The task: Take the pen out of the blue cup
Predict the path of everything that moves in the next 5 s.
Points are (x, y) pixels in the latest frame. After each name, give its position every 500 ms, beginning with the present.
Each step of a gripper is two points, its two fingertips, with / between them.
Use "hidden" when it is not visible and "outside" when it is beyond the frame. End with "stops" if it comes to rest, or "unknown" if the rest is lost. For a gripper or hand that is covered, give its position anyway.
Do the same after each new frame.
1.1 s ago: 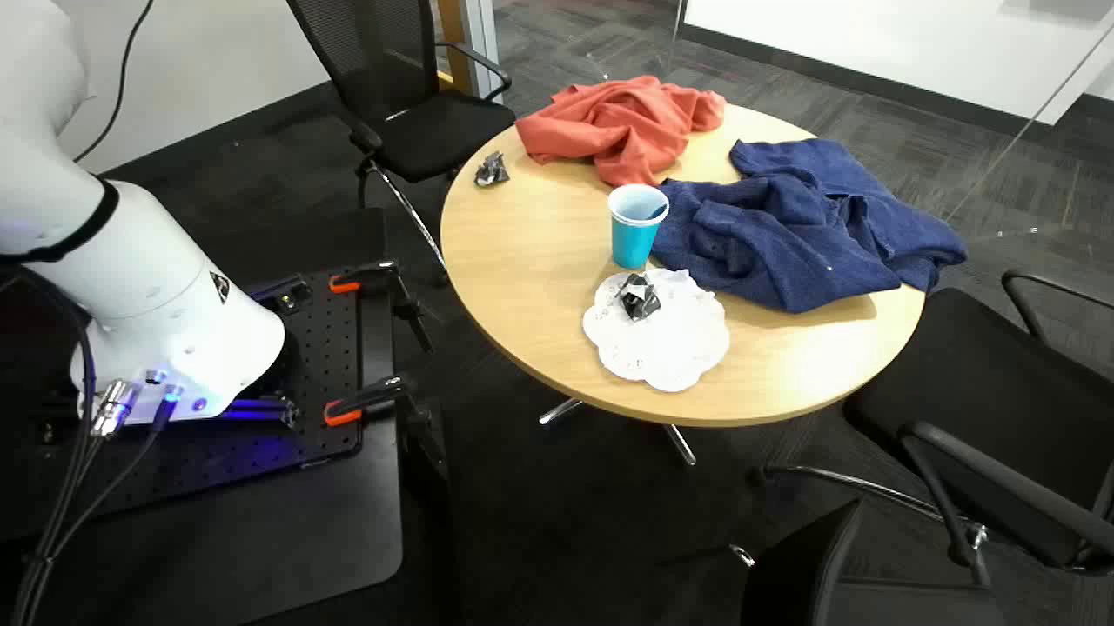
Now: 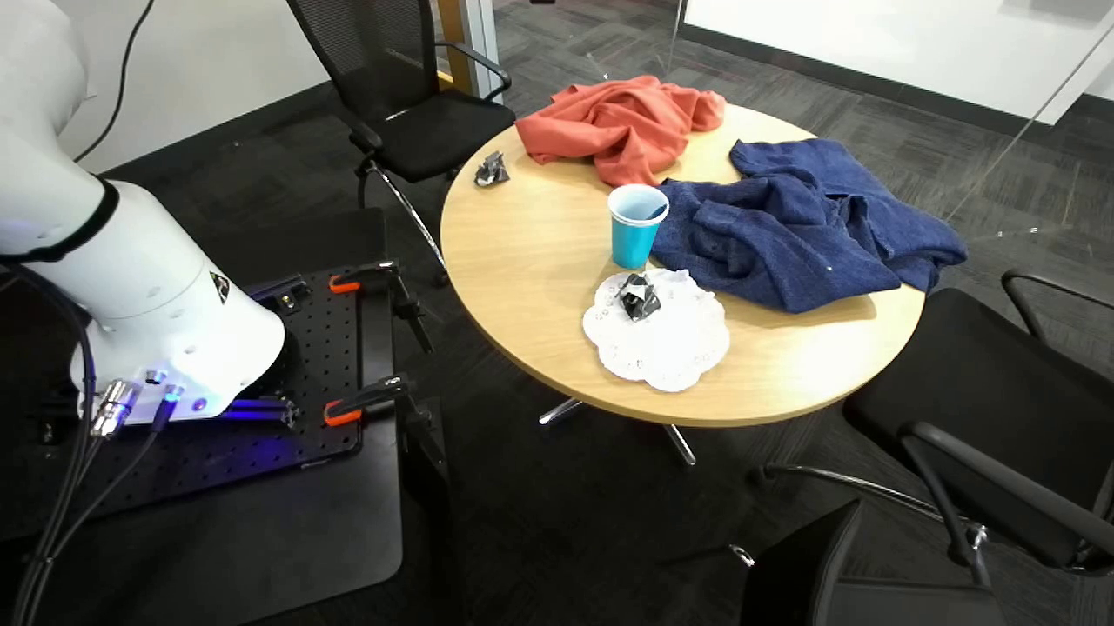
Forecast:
gripper: (549, 1)/outside (597, 58)/(599, 24) (604, 115)/(613, 84) (606, 118)/(614, 86) (604, 148)/(612, 117) (614, 184)/(616, 150) (626, 191)/(628, 157) (631, 193)/(632, 175) (636, 201)/(638, 184) (642, 211)/(644, 198) (643, 222)/(645, 208)

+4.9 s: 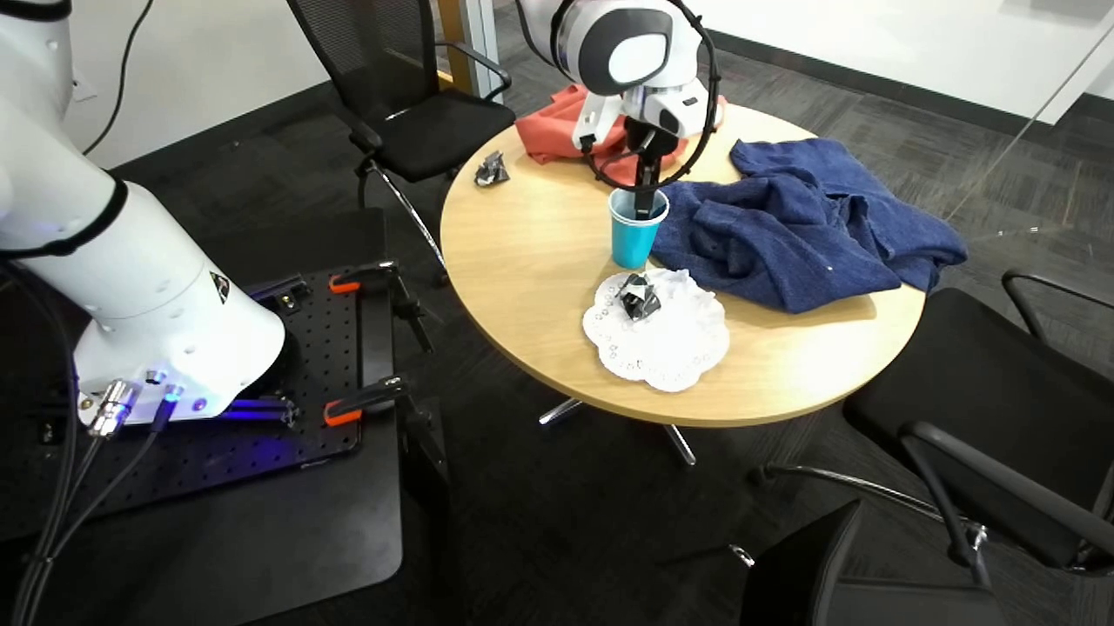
blue pen: (644, 231) (644, 231) (648, 211) (652, 187) (644, 125) (598, 146) (568, 170) (552, 190) (547, 208) (560, 225) (571, 240)
gripper: (643, 220)/(645, 207) (647, 223)/(647, 216) (646, 213)/(646, 209) (661, 172)/(660, 168) (648, 115)/(647, 112) (605, 131)/(603, 128) (574, 155)/(571, 153) (560, 177)/(556, 175) (553, 195)/(549, 192) (551, 200)/(539, 195) (570, 176)/(534, 166)

